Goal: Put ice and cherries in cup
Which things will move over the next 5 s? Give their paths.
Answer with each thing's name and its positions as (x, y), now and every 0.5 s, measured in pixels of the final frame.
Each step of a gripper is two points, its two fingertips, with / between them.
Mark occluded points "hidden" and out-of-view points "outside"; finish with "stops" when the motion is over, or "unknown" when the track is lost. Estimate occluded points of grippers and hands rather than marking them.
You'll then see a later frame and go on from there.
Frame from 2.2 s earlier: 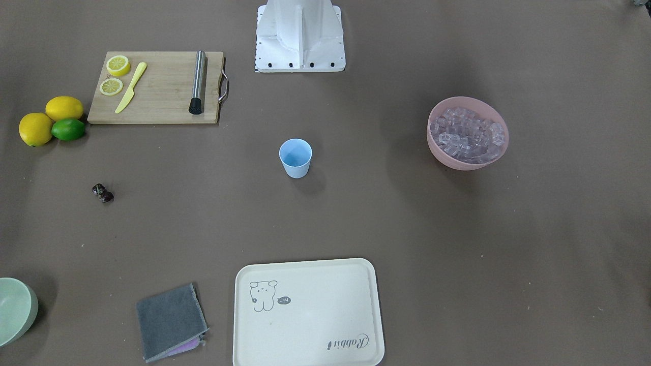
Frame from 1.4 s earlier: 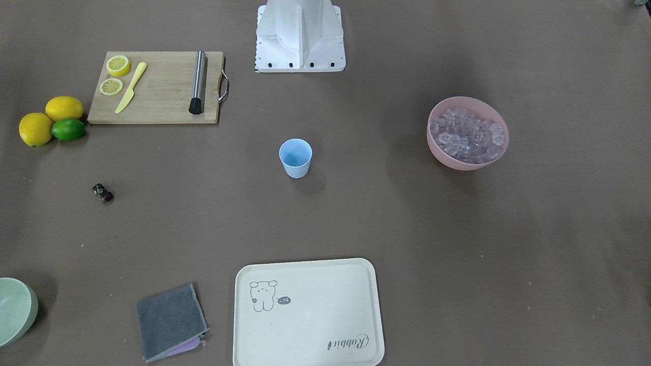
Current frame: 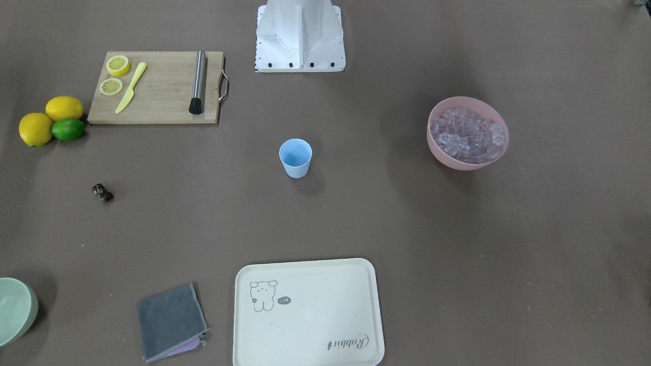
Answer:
robot's left gripper: outside outside outside (649, 113)/(610, 101) (591, 125)/(555, 112) (528, 133)/(495, 121) (488, 133)/(456, 123) (470, 129)/(442, 121) (464, 130)/(439, 123) (460, 133)/(438, 127) (458, 134)/(439, 129)

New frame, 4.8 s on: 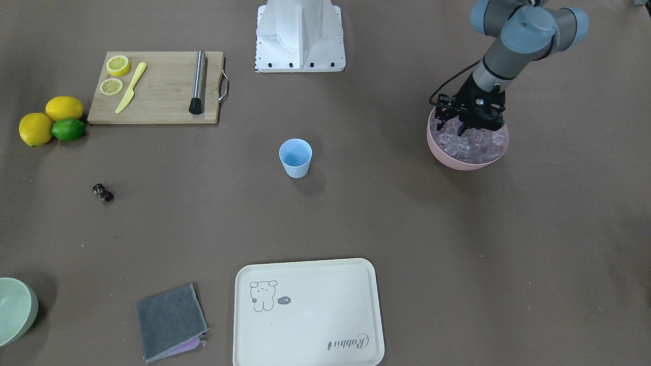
robot's left gripper: (458, 134)/(439, 129) (456, 136)/(437, 131) (453, 139)/(435, 133) (445, 132)/(445, 132) (448, 130)/(447, 130) (462, 137)/(436, 129) (468, 144)/(439, 131) (466, 147)/(437, 134) (458, 145)/(430, 131) (452, 146)/(429, 134) (443, 146)/(431, 139)

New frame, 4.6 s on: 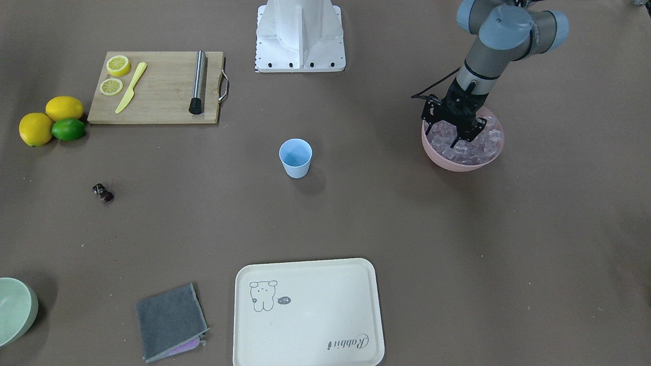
clear ice cube: (439, 140) (440, 135) (440, 131) (408, 129) (345, 132) (300, 137) (299, 150) (299, 162) stops
robot's left gripper: (452, 146)/(429, 134) (442, 145)/(433, 140) (444, 139)/(436, 134) (424, 133)/(414, 128) (339, 136)/(329, 132) (305, 139)/(295, 136) (308, 145)/(291, 138) (349, 148)/(314, 136) (429, 134)/(396, 123) (463, 130)/(430, 122) (470, 143)/(438, 135)

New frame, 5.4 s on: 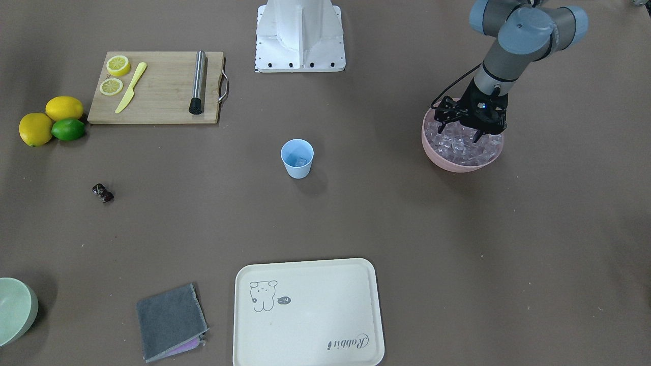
clear ice cube: (453, 146) (453, 146) (453, 146) (453, 146) (453, 146) (452, 147) (446, 141) (439, 132) (394, 130) (340, 130) (302, 134)
robot's left gripper: (473, 141)/(442, 133) (466, 140)/(435, 131) (466, 141)/(436, 132) (466, 145)/(436, 135) (467, 148)/(437, 139) (464, 149)/(441, 142) (463, 148)/(445, 142) (453, 137)/(434, 130) (399, 136)/(379, 130) (338, 131)/(318, 125) (307, 141)/(287, 135)

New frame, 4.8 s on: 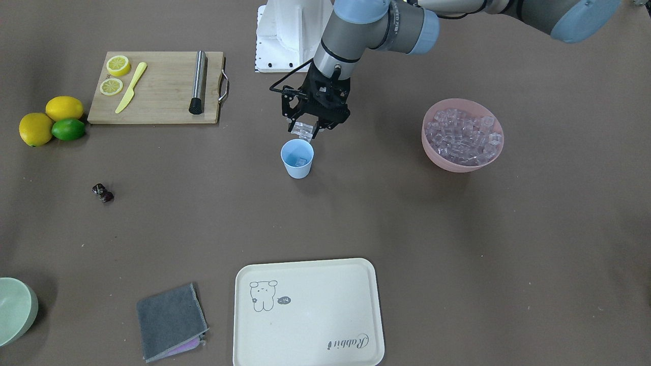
clear ice cube: (302, 130) (300, 144) (299, 158) (298, 165) stops
robot's left gripper: (312, 137)/(292, 131) (304, 144)/(284, 139) (316, 145)/(279, 135) (373, 145)/(335, 136) (442, 135)/(405, 123) (472, 130)/(435, 119) (477, 130)/(439, 119) (478, 130)/(441, 119) (479, 131)/(441, 120) (480, 131)/(443, 120) (511, 134)/(472, 122)
robot's right gripper: outside outside outside outside (64, 152)/(21, 166) (99, 172)/(64, 187) (104, 183)/(77, 195) (109, 182)/(85, 191) (111, 181)/(91, 189) (103, 185)/(103, 185) (121, 181)/(121, 181)

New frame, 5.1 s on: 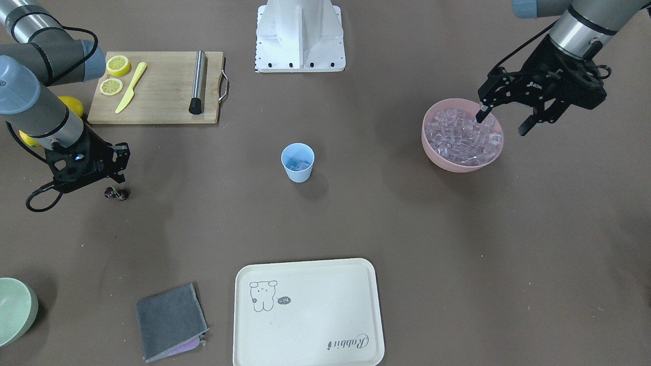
dark cherries: (116, 193) (116, 193) (116, 193) (119, 193) (130, 191) (147, 187) (214, 163) (281, 139) (295, 142) (297, 152) (299, 162)
robot's left gripper: (519, 133)/(480, 121) (526, 132)/(487, 120) (527, 131)/(487, 119) (528, 131)/(489, 119) (530, 131)/(490, 119) (535, 131)/(495, 119) (604, 132)/(560, 118) (627, 132)/(585, 118) (629, 129)/(588, 116) (631, 130)/(589, 117) (632, 134)/(590, 122)
robot's right gripper: (123, 180)/(122, 180) (130, 178)/(106, 187) (131, 182)/(107, 190) (129, 184)/(115, 189) (122, 187)/(121, 187) (143, 181)/(142, 181) (234, 149)/(233, 150) (289, 128)/(288, 128) (299, 133)/(297, 133) (298, 148)/(297, 149) (303, 154)/(283, 157)

